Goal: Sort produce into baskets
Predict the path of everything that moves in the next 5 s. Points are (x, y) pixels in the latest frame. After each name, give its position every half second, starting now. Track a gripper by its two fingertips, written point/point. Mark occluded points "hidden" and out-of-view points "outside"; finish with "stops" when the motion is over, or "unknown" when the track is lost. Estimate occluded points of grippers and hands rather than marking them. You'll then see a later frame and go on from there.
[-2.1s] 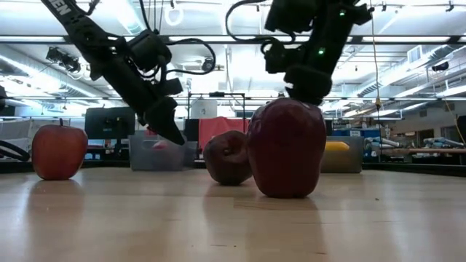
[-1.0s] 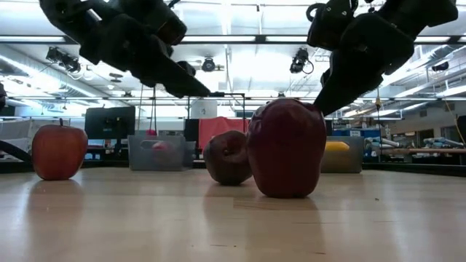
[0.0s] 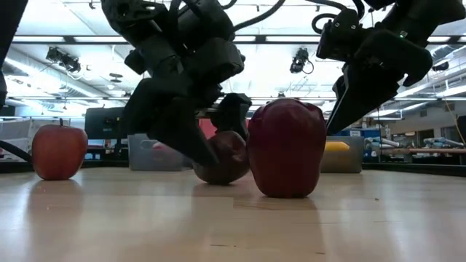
small dark red plum: (221, 158) (218, 157) (214, 158) (202, 144) (187, 121) (170, 127) (161, 132) (158, 146) (157, 153) stops
robot's left gripper: (255, 156)/(217, 168) (263, 149)/(236, 156) (253, 156)/(242, 161) (244, 141)/(238, 145) (213, 111)/(214, 112) (187, 123)/(195, 125) (171, 128)/(181, 131) (156, 137)/(170, 141) (149, 127)/(155, 128) (139, 91)/(144, 81) (85, 82)/(75, 60)
robot's right gripper: (331, 131)/(327, 133) (328, 131)/(325, 132) (324, 129)/(322, 129) (317, 124)/(316, 124) (306, 116)/(307, 116) (304, 115)/(305, 114) (293, 108)/(297, 108) (292, 108)/(297, 109) (284, 112)/(293, 111) (280, 107)/(288, 107) (289, 110)/(295, 110)

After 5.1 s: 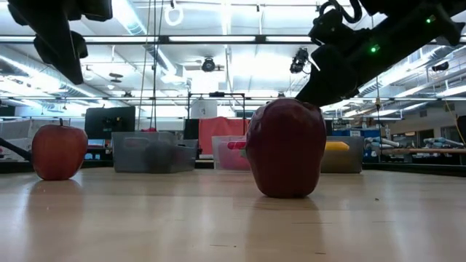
bright red apple: (60, 152) (60, 152) (64, 150) (84, 140) (104, 130) (125, 116) (139, 116) (138, 137) (137, 143) (137, 147) (137, 147)
robot's left gripper: (81, 83)/(71, 61) (78, 102)/(69, 86) (71, 129)/(63, 123) (68, 151)/(60, 149) (87, 149)/(89, 147) (133, 105)/(139, 103) (136, 117)/(145, 119) (139, 138)/(153, 141) (143, 128)/(158, 131) (126, 110)/(137, 104) outside
robot's right gripper: (289, 110)/(295, 110) (289, 111)/(296, 111) (289, 111)/(296, 111) (290, 112)/(296, 111) (290, 112)/(296, 112) (292, 115)/(298, 114) (296, 120)/(301, 119) (300, 125)/(305, 123) (300, 126)/(306, 125) (306, 131)/(314, 130) (317, 137)/(324, 141)

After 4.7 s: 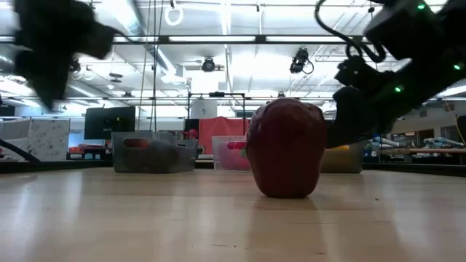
small dark red plum: (162, 154) (162, 154) (162, 154) (162, 154) (162, 154) (162, 154) (162, 154) (162, 154) (165, 154) (172, 155) (165, 155)
bright red apple: (137, 147) (137, 147) (137, 147) (137, 147) (137, 147) (137, 147) (137, 147) (137, 147) (142, 147) (151, 148) (146, 148)
grey translucent basket: (154, 152) (154, 152) (154, 152) (154, 152) (154, 152) (154, 152) (154, 152) (154, 152) (159, 152) (165, 153) (158, 152)
robot's left gripper: (58, 114)/(69, 102) outside outside outside outside outside (108, 95)/(123, 91) (166, 108)/(183, 111) (177, 148)/(193, 152) (183, 135)/(199, 140) (177, 139)/(194, 144)
robot's right gripper: (317, 146)/(325, 146) (316, 131)/(323, 135) (319, 131)/(325, 135) (321, 134)/(325, 138) (322, 133)/(327, 139) (321, 133)/(326, 138) (322, 133)/(326, 138) (323, 135)/(327, 140) (327, 143)/(332, 147) (334, 147)/(338, 151) (336, 145)/(340, 150)

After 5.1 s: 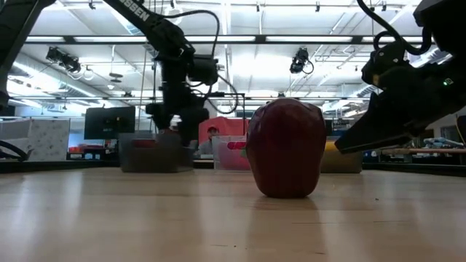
small dark red plum: (163, 155) (155, 155) stops
tall dark red apple: (286, 148) (286, 148) (286, 148) (286, 148) (286, 148) (286, 148) (286, 148) (286, 148) (286, 149) (263, 140) (202, 112)
round dark red fruit: (170, 141) (165, 134) (165, 130) (165, 128) (165, 143) stops
grey translucent basket: (156, 152) (146, 152) stops
robot's left gripper: (169, 143)/(187, 149) (159, 135)/(176, 143) (155, 128)/(171, 135) (158, 129)/(171, 136) (152, 120)/(166, 131) (191, 80)/(205, 78) (304, 30)/outside (295, 109)/(327, 101) (282, 133)/(310, 126) (253, 126)/(273, 124) (196, 97)/(211, 101)
robot's right gripper: (336, 146)/(340, 150) (337, 144)/(341, 149) (336, 141)/(341, 148) (336, 141)/(341, 148) (336, 141)/(341, 148) (344, 141)/(347, 152) (356, 134)/(356, 147) (362, 133)/(360, 148) (360, 132)/(359, 146) (361, 134)/(360, 147) (362, 136)/(360, 148)

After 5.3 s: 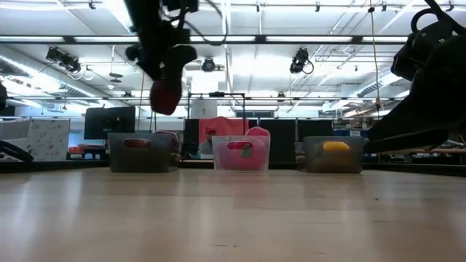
tall dark red apple: (165, 96) (157, 123) stops
robot's left gripper: (167, 88)/(181, 93) (152, 122)/(170, 121) (146, 126)/(166, 128) (144, 79)/(163, 73) (159, 57)/(164, 45) (146, 50)/(145, 47) (135, 56)/(134, 55) (122, 56)/(122, 55) (122, 56)/(122, 55) (121, 60)/(121, 60) (126, 73)/(125, 73)
robot's right gripper: (367, 136)/(365, 150) (368, 136)/(367, 149) (363, 131)/(364, 145) (349, 120)/(353, 136) (318, 65)/(318, 70) (310, 46)/(310, 46) (320, 64)/(320, 64) (331, 57)/(331, 57) (356, 48)/(356, 48) (366, 55)/(365, 56) (366, 66)/(365, 66)

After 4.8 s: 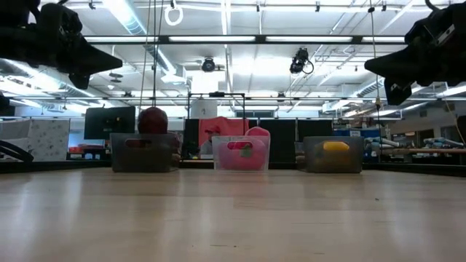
robot's left gripper: (121, 63)/(121, 63) (127, 74)/(126, 74) (127, 71)/(127, 70) (128, 76)/(128, 75) (129, 80)/(128, 79) (129, 74)/(129, 74) stops

